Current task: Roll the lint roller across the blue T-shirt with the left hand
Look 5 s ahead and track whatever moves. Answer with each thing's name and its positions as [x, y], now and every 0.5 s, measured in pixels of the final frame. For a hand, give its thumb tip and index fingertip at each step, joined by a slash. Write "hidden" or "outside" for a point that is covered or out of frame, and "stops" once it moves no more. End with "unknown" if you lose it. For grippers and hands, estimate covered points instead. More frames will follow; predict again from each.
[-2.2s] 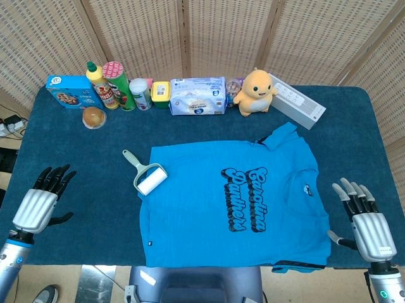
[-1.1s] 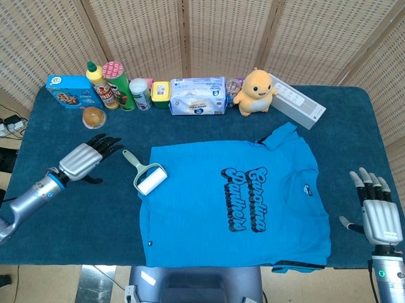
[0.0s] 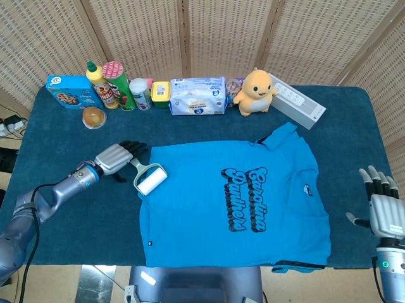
green lint roller: [146, 174] [146, 174] [145, 175] [145, 177] [146, 175] [145, 172] [140, 163] [146, 166] [157, 171] [168, 174] [178, 175]
left robot hand: [126, 181]/[147, 149] [130, 181]/[145, 156] [134, 179]/[142, 159] [138, 176]/[142, 161] [140, 173]/[143, 161] [139, 168]/[142, 158] [134, 161]/[137, 151] [140, 164]/[144, 154] [151, 170]/[154, 160] [161, 172]/[164, 163] [171, 173]/[174, 165]
right robot hand: [347, 213]/[360, 169] [349, 213]/[364, 169] [350, 212]/[366, 168] [351, 212]/[367, 168] [352, 212]/[368, 168] [350, 212]/[367, 168] [347, 214]/[363, 169] [347, 214]/[364, 169] [348, 215]/[365, 169] [350, 215]/[367, 169] [351, 215]/[369, 169]

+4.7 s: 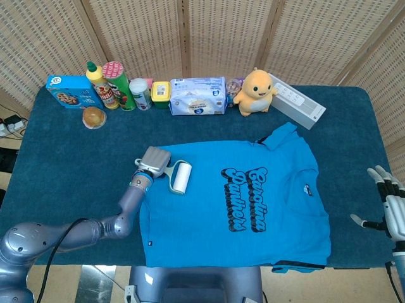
green lint roller: [171, 174] [182, 175] [193, 178] [203, 181] [214, 183] [230, 185] [238, 186] [228, 183] [204, 174] [180, 169] [156, 166]
left robot hand: [165, 172]/[168, 163] [175, 174]/[178, 165] [187, 177]/[190, 168] [198, 180]/[201, 170] [209, 181]/[213, 172] [226, 182]/[230, 173] [234, 183]/[238, 174] [224, 181]/[228, 172] [202, 173]/[205, 163] [177, 168]/[180, 158] [153, 165]/[155, 154]

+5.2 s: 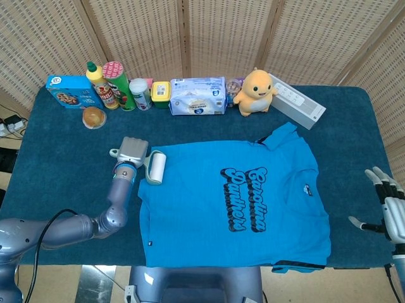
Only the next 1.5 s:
green lint roller: [147, 164] [146, 173] stops
left robot hand: [143, 164]/[146, 152] [140, 175]/[149, 143] [127, 179]/[138, 140] [86, 204]/[88, 160]

